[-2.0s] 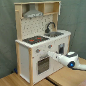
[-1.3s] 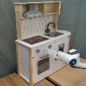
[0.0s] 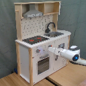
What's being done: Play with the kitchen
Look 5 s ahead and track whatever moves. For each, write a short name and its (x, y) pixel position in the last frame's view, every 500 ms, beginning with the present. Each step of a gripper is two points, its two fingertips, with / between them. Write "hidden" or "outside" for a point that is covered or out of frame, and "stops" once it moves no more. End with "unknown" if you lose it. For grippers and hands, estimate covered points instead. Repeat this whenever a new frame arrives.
gripper: (49, 48)/(54, 49) (48, 48)/(52, 49) (48, 47)/(52, 48) (47, 46)/(51, 48) (49, 47)/(49, 47) (49, 49)/(49, 49) (47, 48)/(51, 49) (48, 46)/(50, 47) (50, 47)/(50, 47) stops

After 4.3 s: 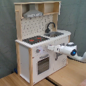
gripper: (50, 47)/(50, 47) (50, 47)/(50, 47) (50, 47)/(50, 47) (50, 47)/(50, 47) (50, 47)/(50, 46) (48, 48)/(53, 45) (48, 48)/(53, 46) (48, 48)/(54, 46) (50, 48)/(55, 47) (48, 47)/(54, 47) (46, 45)/(52, 46)

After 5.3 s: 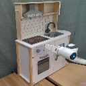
gripper: (45, 45)/(50, 46) (44, 44)/(48, 47) (43, 45)/(47, 48) (42, 47)/(46, 50) (40, 48)/(43, 52) (38, 48)/(41, 53) (39, 51)/(39, 51) (39, 50)/(39, 50) stops

